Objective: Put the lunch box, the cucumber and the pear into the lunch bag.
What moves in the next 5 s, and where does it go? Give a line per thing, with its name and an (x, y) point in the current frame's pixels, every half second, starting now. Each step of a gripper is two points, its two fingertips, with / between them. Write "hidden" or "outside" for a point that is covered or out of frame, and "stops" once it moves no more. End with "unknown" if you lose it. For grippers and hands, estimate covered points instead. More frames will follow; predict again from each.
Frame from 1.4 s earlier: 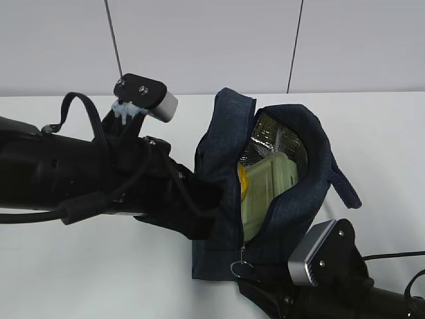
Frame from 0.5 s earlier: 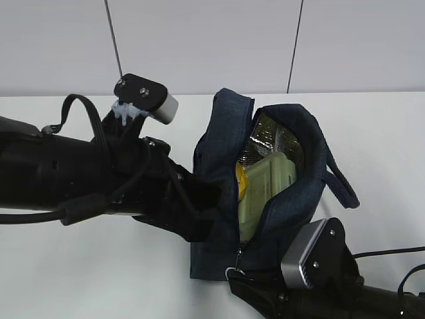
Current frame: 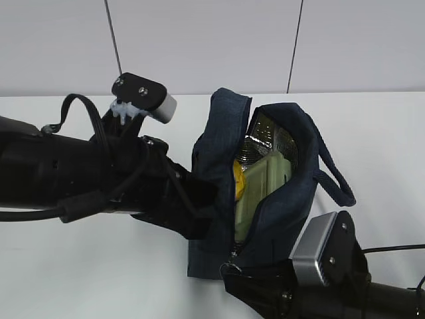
dark blue lunch bag: (251, 184) (248, 186) (245, 189) (243, 191) (243, 194) (242, 197) stops
robot's left gripper: (215, 192)/(215, 192) (215, 192)/(215, 192) (217, 194)/(217, 194) (217, 194)/(217, 194) (218, 193)/(218, 193) (219, 199)/(220, 199) (214, 212)/(214, 212) (212, 211)/(212, 211) (212, 211)/(212, 211) (213, 212)/(213, 212) (212, 222)/(212, 222)
robot's right gripper: (228, 279)/(228, 279) (225, 263)/(225, 263) (235, 224)/(235, 224) (232, 185)/(232, 185) (251, 153)/(251, 153) (248, 128)/(248, 128) (238, 110)/(238, 110) (222, 110)/(222, 110) (227, 107)/(227, 107) (235, 91)/(235, 91) (235, 85)/(235, 85)

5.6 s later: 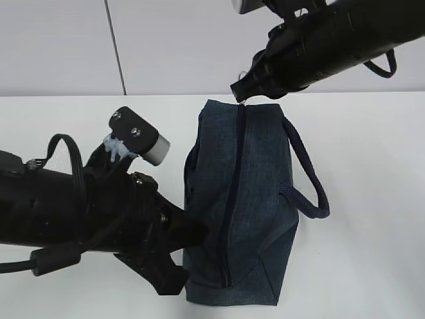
dark blue lunch bag: (240, 203) (239, 206) (239, 211) (237, 212) (232, 199) (231, 198) stops
robot's left gripper: (205, 236)/(205, 236) (197, 234)/(197, 234) (192, 238)/(192, 238) (190, 235)/(190, 235) (183, 196)/(184, 197) (175, 186)/(199, 202) (130, 114)/(168, 128) (154, 59)/(195, 65) (156, 68)/(191, 71) (171, 87)/(202, 91) (186, 66)/(212, 51)
robot's right gripper: (248, 86)/(248, 86) (249, 85)/(249, 85) (267, 96)/(267, 96) (263, 100)/(263, 100) (261, 93)/(261, 93) (259, 91)/(259, 91) (257, 91)/(257, 91) stops

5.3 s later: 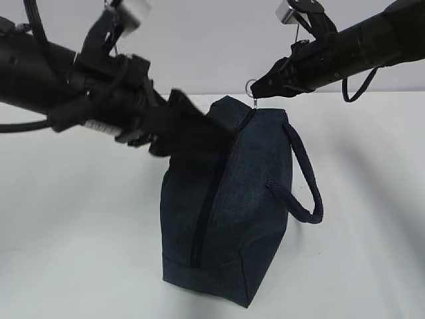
dark blue lunch bag: (228, 199) (214, 195) (215, 189) (215, 189) (215, 189) (215, 189) (213, 186) (211, 183) (209, 183) (208, 184) (205, 184)
robot's left gripper: (203, 131)/(224, 136) (145, 155)/(169, 167) (141, 97)/(168, 106) (170, 77)/(195, 86) (194, 76)/(216, 85) (208, 95)/(226, 102) (223, 102)/(224, 102) (221, 94)/(222, 95) (221, 94)/(222, 94) (217, 86)/(218, 87) (212, 94)/(213, 94)
robot's right gripper: (255, 91)/(255, 91) (255, 91)/(255, 91) (255, 91)/(255, 91) (255, 91)/(255, 91) (255, 91)/(255, 91) (255, 91)/(255, 91) (255, 91)/(255, 91) (268, 90)/(268, 90) (266, 106)/(266, 106) (263, 118)/(263, 118) (262, 114)/(265, 113)

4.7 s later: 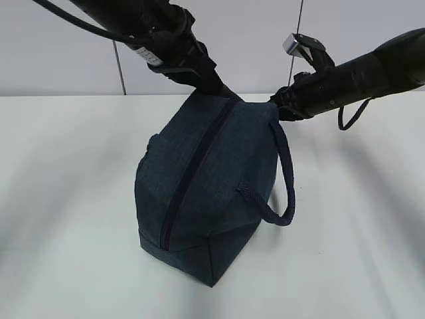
robot's left gripper: (216, 86)/(217, 87) (210, 94)/(213, 96) (167, 64)/(182, 67) (108, 51)/(125, 50) (82, 49)/(100, 48) (11, 11)/(34, 12) outside outside stops
robot's right gripper: (262, 117)/(262, 117) (264, 103)/(276, 100) (297, 85)/(311, 76) (339, 96)/(355, 90) (375, 56)/(390, 53) outside outside stops

